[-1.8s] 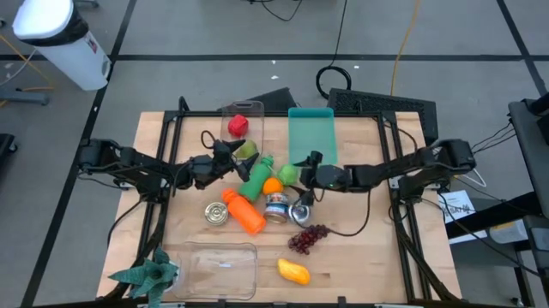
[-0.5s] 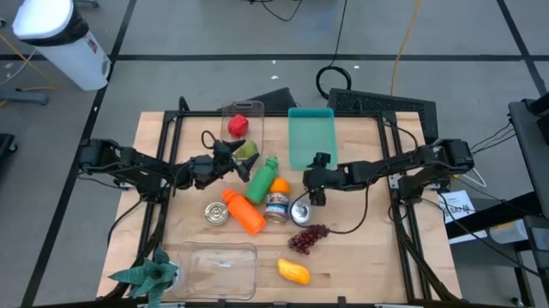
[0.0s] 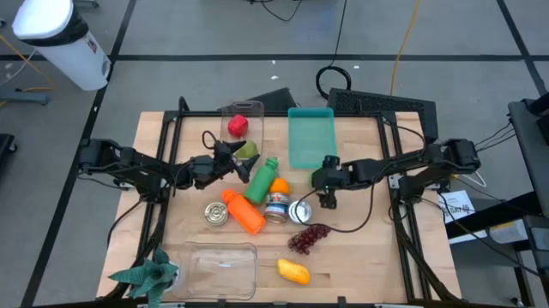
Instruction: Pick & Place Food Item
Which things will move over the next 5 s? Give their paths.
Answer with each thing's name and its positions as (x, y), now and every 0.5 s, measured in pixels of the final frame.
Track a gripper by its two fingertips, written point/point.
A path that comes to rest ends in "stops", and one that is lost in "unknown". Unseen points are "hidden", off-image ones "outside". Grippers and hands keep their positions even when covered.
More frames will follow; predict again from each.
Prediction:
green apple: (319, 180) (321, 200) (321, 201) (321, 202) (325, 203) (319, 183) (311, 182) (311, 190) (311, 195) (312, 190) (305, 185)
robot's left gripper: (247, 142)/(260, 155) (247, 142)/(260, 155) (247, 142)/(260, 155) (247, 143)/(260, 155) (247, 143)/(260, 155) (260, 152)/(268, 167) (282, 170)/(285, 191) (307, 175)/(309, 198) (312, 182)/(312, 205) (312, 185)/(312, 202) (308, 181)/(309, 197)
robot's right gripper: (318, 195)/(320, 176) (324, 209)/(324, 188) (319, 213)/(319, 193) (323, 212)/(324, 194) (324, 210)/(324, 195) (315, 191)/(317, 173) (309, 191)/(311, 173) (310, 198)/(309, 179) (310, 202)/(309, 183) (310, 200)/(310, 177) (325, 185)/(328, 161)

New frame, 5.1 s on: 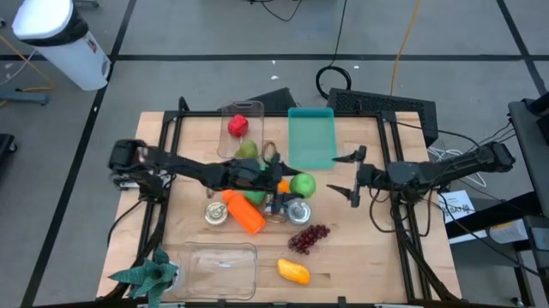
green apple: (303, 185) (264, 155) (248, 134) (250, 143) (250, 151) stops
green pear: (246, 150) (246, 150) (246, 150) hidden (238, 139) stops
robot's left gripper: (303, 177)/(304, 194) (258, 149)/(265, 162) (244, 130)/(255, 138) (237, 127)/(252, 135) (235, 127)/(250, 133) (245, 135)/(257, 145) (251, 144)/(260, 159) (251, 145)/(260, 158) stops
robot's right gripper: (329, 183)/(332, 160) (333, 186)/(337, 165) (333, 179)/(338, 159) (333, 178)/(338, 159) (333, 178)/(338, 159) (333, 178)/(338, 159) (326, 207)/(323, 186) (319, 231)/(312, 210) (320, 239)/(314, 220) (318, 240)/(314, 229) (319, 228)/(319, 227)

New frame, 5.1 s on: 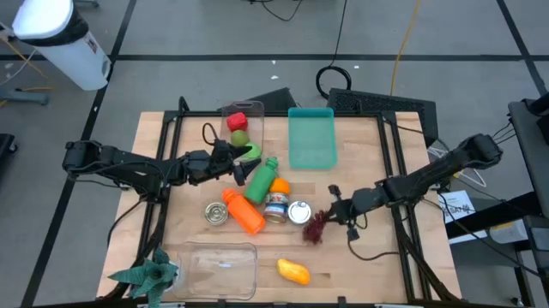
purple grape bunch: (316, 227) (318, 204) (319, 191) (318, 191) (317, 191) (317, 191) (315, 189) (295, 170) (265, 143) (246, 125) (244, 122)
robot's left gripper: (253, 147)/(261, 159) (258, 147)/(265, 161) (281, 162)/(284, 181) (308, 179)/(309, 199) (322, 181)/(324, 201) (322, 190)/(323, 199) (322, 193)/(322, 193) (317, 183)/(317, 183) (266, 133)/(266, 133) (251, 120)/(253, 120) (243, 117)/(255, 120)
robot's right gripper: (320, 221)/(320, 221) (323, 191)/(323, 191) (323, 185)/(323, 185) (323, 186)/(323, 186) (322, 188)/(322, 188) (322, 189)/(322, 189) (323, 187)/(324, 180) (332, 183)/(334, 168) stops

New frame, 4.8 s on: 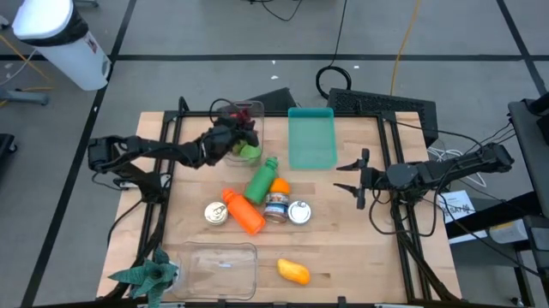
purple grape bunch: (243, 121) (246, 124) (250, 128) (253, 132) stops
yellow mango: (293, 271) (293, 271) (293, 271) (293, 271) (293, 271) (291, 268) (279, 255) (267, 241) (288, 248) (293, 249) (298, 241)
robot's left gripper: (247, 118)/(255, 121) (243, 117)/(257, 121) (257, 129)/(267, 138) (264, 147)/(271, 160) (263, 148)/(270, 161) (262, 148)/(270, 161) (265, 151)/(271, 165) (265, 152)/(271, 165) (266, 161)/(271, 175) stops
robot's right gripper: (335, 182)/(336, 169) (334, 183)/(336, 170) (334, 183)/(336, 170) (327, 185)/(329, 172) (317, 225)/(310, 207) (301, 265)/(294, 244) (303, 289)/(293, 274) (301, 260)/(297, 244) (297, 252)/(296, 235) (295, 257)/(291, 242) (297, 257)/(294, 245)

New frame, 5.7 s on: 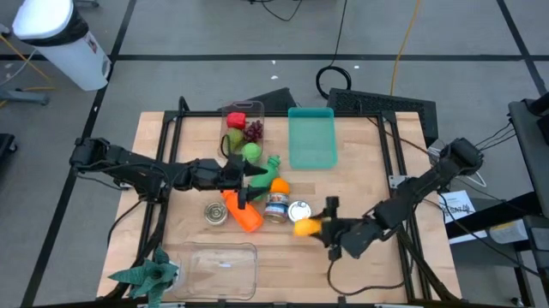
yellow mango: (309, 227) (311, 215) (311, 215) (309, 213) (307, 212) (306, 211) (306, 211) (306, 210) (307, 209) (307, 208) (306, 204)
robot's left gripper: (269, 172)/(271, 189) (272, 194)/(271, 216) (295, 204)/(294, 227) (305, 204)/(304, 227) (304, 200)/(305, 223) (304, 198)/(305, 220) (304, 202)/(305, 217) stops
robot's right gripper: (309, 232)/(309, 219) (310, 221)/(312, 207) (310, 221)/(312, 207) (310, 221)/(312, 207) (305, 218)/(307, 205) (305, 218)/(307, 205) (305, 218)/(307, 204) (305, 218)/(307, 205) (305, 218)/(307, 205) (305, 219)/(308, 204) (316, 220)/(320, 197)

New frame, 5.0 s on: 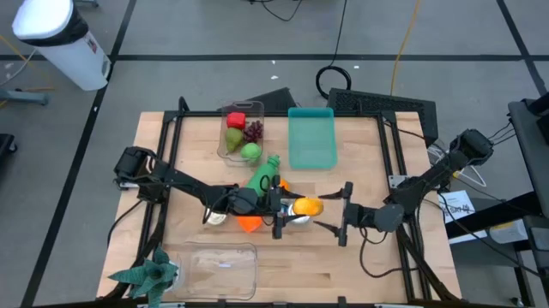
yellow mango: (308, 206) (285, 181) (262, 155) (245, 142) (238, 147) (235, 151) stops
robot's left gripper: (305, 199)/(306, 214) (293, 178)/(297, 191) (256, 142)/(264, 150) (238, 135)/(249, 140) (236, 135)/(250, 143) (237, 137)/(251, 145) (255, 147)/(266, 159) (259, 151)/(268, 163) stops
robot's right gripper: (315, 221)/(318, 198) (330, 224)/(332, 201) (329, 223)/(331, 201) (328, 220)/(330, 198) (328, 220)/(330, 198) (328, 220)/(330, 199) (310, 229)/(312, 208) (289, 230)/(290, 211) (283, 228)/(285, 209) (281, 225)/(282, 207) (273, 223)/(276, 206)

